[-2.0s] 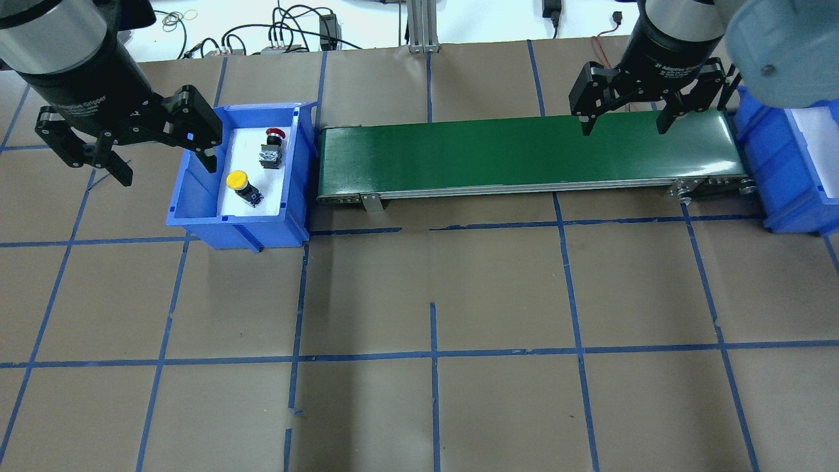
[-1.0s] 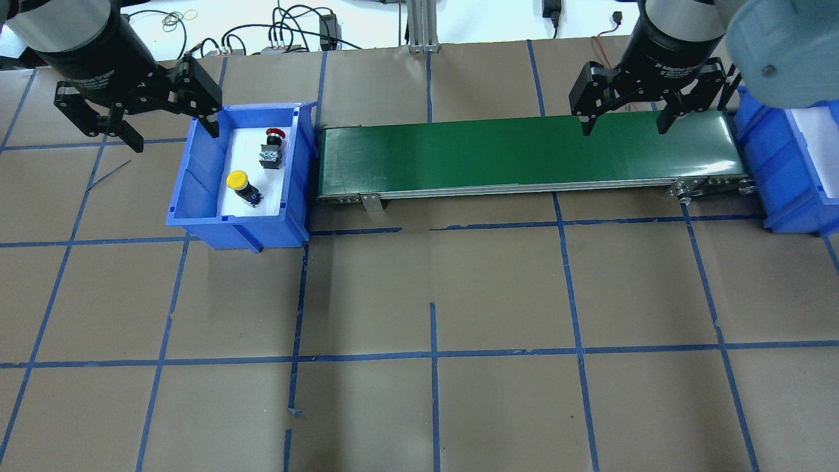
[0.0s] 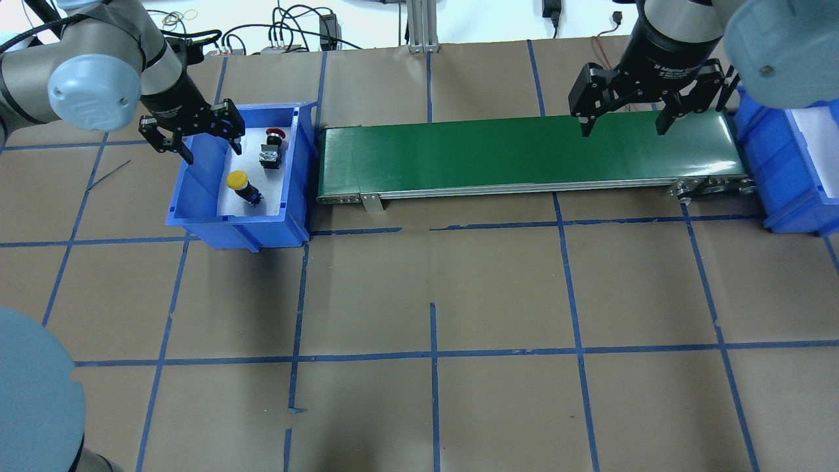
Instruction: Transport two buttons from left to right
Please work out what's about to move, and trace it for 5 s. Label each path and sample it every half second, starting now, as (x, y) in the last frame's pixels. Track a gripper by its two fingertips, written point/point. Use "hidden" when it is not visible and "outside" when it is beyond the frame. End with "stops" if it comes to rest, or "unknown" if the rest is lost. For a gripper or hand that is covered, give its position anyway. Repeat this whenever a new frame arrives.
yellow push button: (244, 187) (244, 187) (244, 187) (244, 187) (243, 186) (232, 172) (224, 156) (240, 120) (323, 115) (353, 125) (357, 129)
robot's left gripper: (195, 162)/(239, 152) (207, 176)/(251, 167) (215, 183)/(259, 174) (219, 180)/(262, 171) (223, 183)/(262, 175) (231, 179)/(252, 175) (207, 152)/(230, 147) (228, 117)/(254, 110) (315, 112)/(338, 103) (341, 121)/(362, 113) (347, 127)/(367, 118)

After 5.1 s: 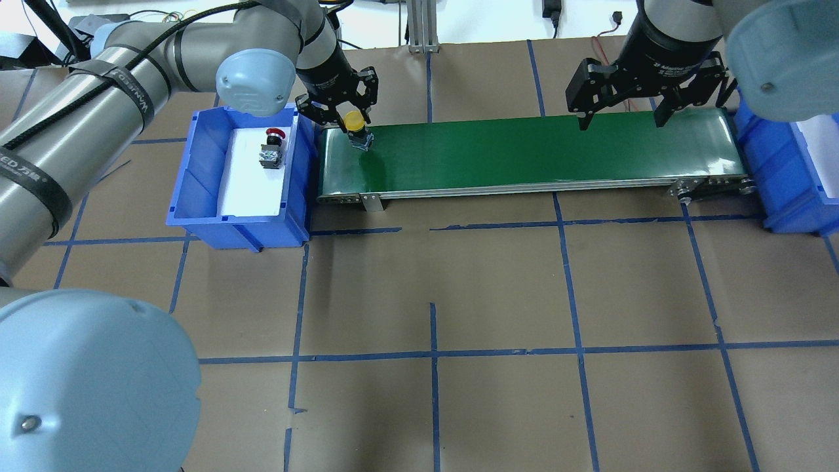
yellow push button: (358, 130) (362, 132) (370, 135) (378, 136) (386, 136) (394, 136) (400, 135) (406, 135) (413, 135) (419, 135) (425, 135)
robot's left gripper: (347, 127)/(367, 119) (343, 129)/(372, 117) (324, 115)/(370, 96) (246, 92)/(293, 76) (227, 111)/(272, 98) (239, 123)/(275, 114) (247, 140)/(278, 132) (249, 150)/(279, 144) (251, 155)/(281, 148) (253, 157)/(283, 151) (257, 158)/(283, 153)

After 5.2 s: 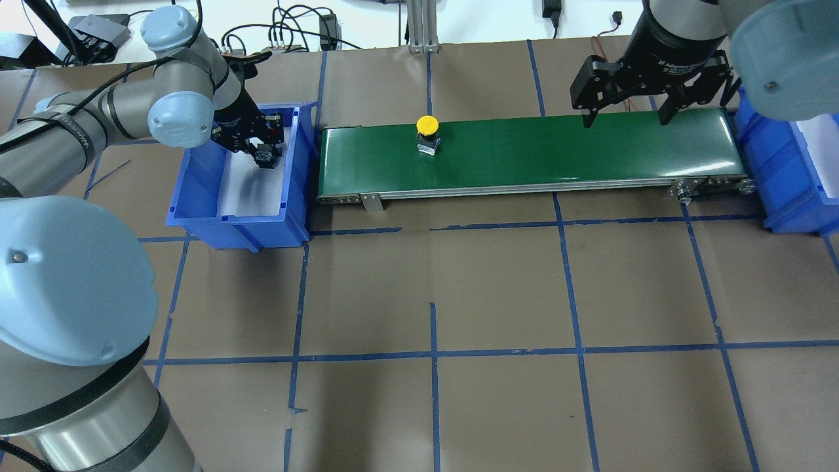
yellow push button: (427, 135) (435, 135) (442, 134) (449, 134) (456, 134) (463, 134) (470, 134) (477, 133) (484, 132) (492, 132) (499, 132)
red push button: (266, 148) (254, 131) (236, 117) (226, 108) (250, 104) (311, 105) (352, 129) (366, 146) (372, 153) (379, 151) (386, 151)
robot's left gripper: (260, 157)/(280, 152) (250, 139)/(269, 134) (229, 124)/(250, 119) (216, 117)/(238, 112) (241, 108)/(264, 102) (308, 113)/(330, 106) (348, 138)/(368, 132) (355, 153)/(375, 147) (338, 147)/(383, 135) (253, 111)/(306, 104) (163, 113)/(229, 105)

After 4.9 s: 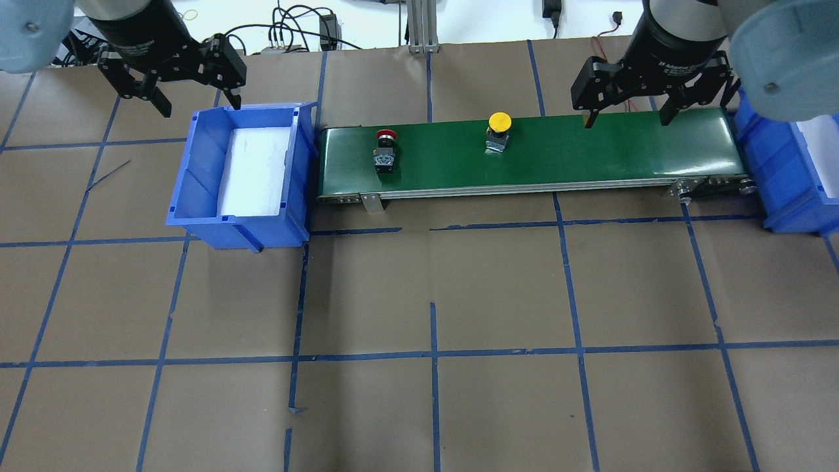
yellow push button: (498, 132) (505, 132) (513, 131) (521, 131) (529, 130) (537, 130) (545, 130) (553, 128) (561, 128) (568, 128) (576, 127)
red push button: (385, 151) (391, 151) (398, 151) (407, 151) (415, 149) (422, 149) (429, 149) (436, 148) (445, 148) (452, 147) (460, 147)
robot's left gripper: (175, 113)/(238, 105) (133, 108)/(203, 100) (123, 103)/(193, 95) (135, 113)/(202, 106) (139, 120)/(206, 113) (141, 120)/(208, 114) (149, 121)/(216, 116) (179, 123)/(248, 127) (159, 123)/(226, 119) stops
robot's right gripper: (590, 122)/(660, 119) (590, 122)/(660, 119) (594, 114)/(664, 112) (622, 65)/(691, 66) (655, 64)/(716, 67) (641, 109)/(693, 103) (641, 129)/(684, 110) (643, 129)/(686, 109) (643, 119)/(691, 104) (644, 98)/(696, 93) (633, 88)/(687, 88)

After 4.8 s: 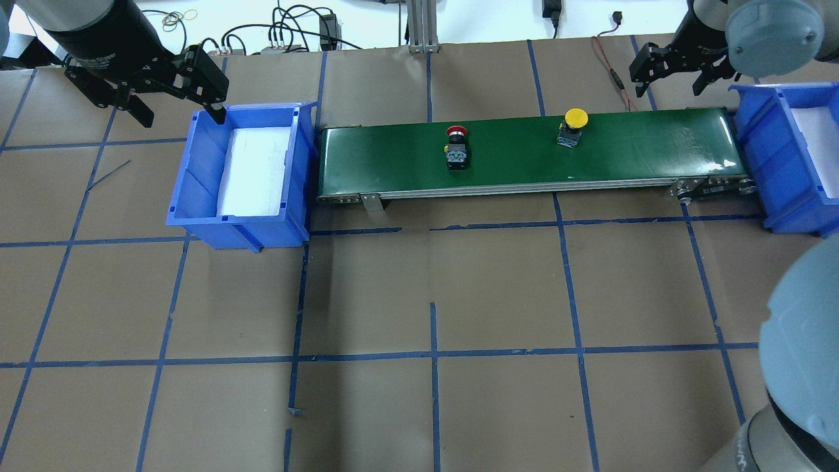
yellow push button: (573, 127) (581, 127) (588, 126) (596, 126) (604, 125) (662, 98) (776, 87) (837, 108) (831, 141) stops
red push button: (456, 147) (464, 147) (472, 147) (479, 147) (486, 146) (494, 146) (502, 145) (509, 144) (517, 144) (524, 144) (531, 144)
robot's right gripper: (642, 91)/(695, 89) (606, 91)/(658, 93) (572, 107)/(621, 110) (572, 121)/(618, 122) (596, 122)/(623, 121) (640, 97)/(664, 96) (800, 64)/(827, 59) outside outside (833, 147)/outside outside

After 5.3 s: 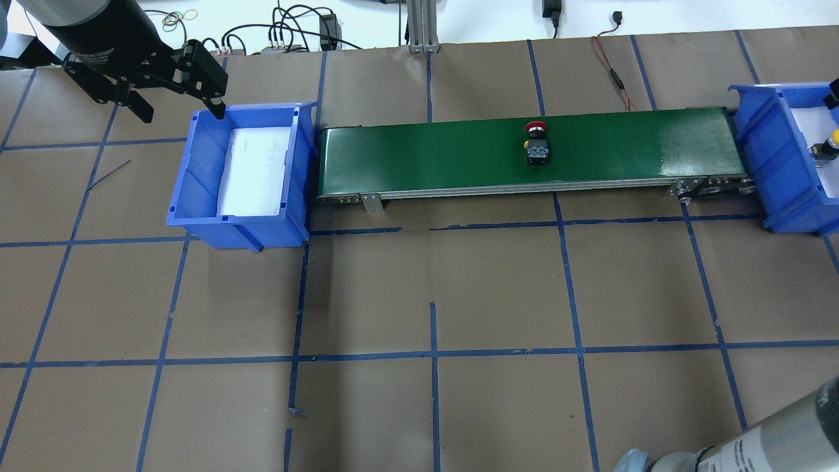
red push button: (536, 143) (544, 143) (551, 143) (559, 142) (567, 142) (573, 142) (581, 141) (589, 140) (597, 140) (603, 140) (608, 139)
robot's right gripper: (834, 100)/outside (721, 80)/(774, 71) (652, 98)/(702, 90) (627, 109)/(676, 100) (624, 114)/(672, 106) (624, 117)/(671, 109) (628, 122)/(677, 114) (620, 124)/(670, 120) (589, 135)/(637, 132) (586, 143)/(631, 140) (598, 146)/(619, 144)

